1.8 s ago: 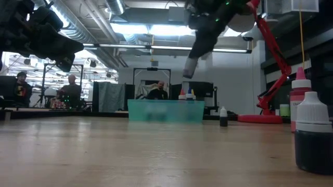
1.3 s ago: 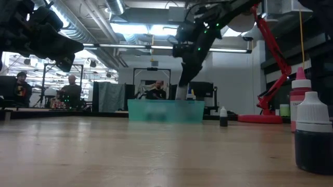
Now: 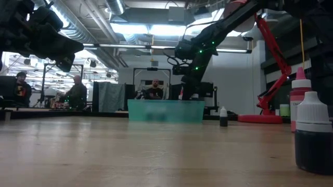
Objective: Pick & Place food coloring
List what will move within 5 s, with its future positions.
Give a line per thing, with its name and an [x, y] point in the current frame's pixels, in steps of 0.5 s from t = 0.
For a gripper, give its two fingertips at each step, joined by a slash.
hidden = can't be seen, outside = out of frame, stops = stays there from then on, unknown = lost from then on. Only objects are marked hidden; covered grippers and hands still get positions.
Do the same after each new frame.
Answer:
small dark dropper bottle with white cap: [224, 117] [224, 117] [224, 117] [224, 117] [224, 117] [224, 117] [224, 117] [224, 117] [224, 117] [223, 117] [211, 100]
robot's right gripper: [184, 104]/[185, 103] [183, 105]/[184, 103] [175, 94]/[177, 92] [175, 71]/[175, 71] [203, 57]/[203, 57] [209, 62]/[208, 65] [230, 97]/[227, 99] [228, 115]/[226, 115] [225, 120]/[224, 119] [222, 118]/[221, 118] [216, 112]/[216, 112]

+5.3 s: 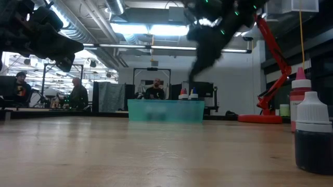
small dark dropper bottle with white cap: [193, 74] [169, 52] [168, 81] [166, 110] [166, 111] stops
robot's right gripper: [190, 77]/[190, 78] [168, 54]/[169, 55] [161, 89]/[162, 89] [161, 106]/[162, 106] [157, 104]/[159, 104] [158, 104]/[160, 105] [164, 107]/[164, 107] [161, 108]/[162, 108] [161, 108]/[162, 108] [161, 108]/[162, 108] [161, 98]/[161, 98]

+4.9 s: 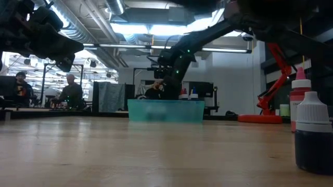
small dark dropper bottle with white cap: [315, 135] [315, 135] [315, 135] [315, 135] [315, 135] [315, 135] [315, 135] [314, 135] [325, 136] [241, 68] [162, 74]
robot's right gripper: [162, 103]/[163, 104] [151, 65]/[151, 65] [188, 3]/[186, 5] outside outside outside/[311, 18] outside/[276, 110] outside/[276, 137] outside/[309, 144] [251, 76]/[235, 82] [161, 79]/[161, 79]

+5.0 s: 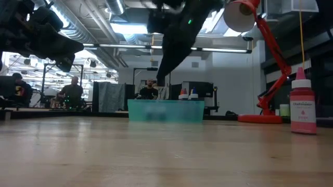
small dark dropper bottle with white cap: [162, 74] [168, 80] [171, 96] [171, 106] [171, 111] [171, 112] [170, 111] [169, 109] [170, 109] [171, 111] [171, 112]
robot's right gripper: [161, 79]/[161, 79] [167, 82]/[168, 82] [164, 94]/[165, 94] [165, 102]/[166, 102] [165, 105]/[167, 105] [165, 107]/[167, 107] [165, 110]/[167, 109] [164, 104]/[165, 103] [168, 106]/[169, 105] [168, 108]/[169, 108] [171, 111]/[173, 111]

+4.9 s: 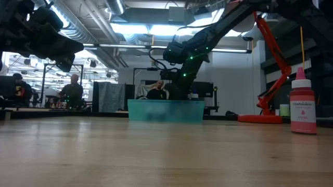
small dark dropper bottle with white cap: [171, 112] [171, 112] [171, 110] [168, 97] [165, 85] [162, 58] hidden hidden hidden hidden hidden
robot's right gripper: [171, 111]/[172, 110] [170, 111]/[171, 111] [169, 112]/[170, 111] [169, 112]/[171, 112] [166, 103]/[168, 103] [153, 65]/[155, 64] [175, 20]/[175, 20] outside outside outside outside

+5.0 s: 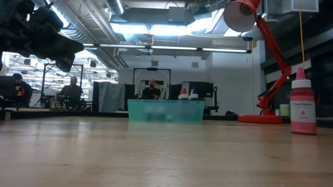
small dark dropper bottle with white cap: hidden hidden hidden hidden [236, 4] [214, 11] [187, 20] [160, 29] [162, 30] stops
robot's left gripper: [83, 49]/[83, 48] [83, 48]/[83, 48] [83, 49]/[83, 48] [83, 48]/[83, 48] [87, 44]/[87, 44] [95, 40]/[95, 39] [122, 49]/[122, 45] [150, 50]/[153, 40] [161, 44]/[165, 35] [158, 39]/[161, 33] [156, 37]/[159, 31]
robot's right gripper: outside outside outside outside outside [201, 22]/[200, 26] [166, 24]/[165, 26] [163, 26]/[162, 28] stops

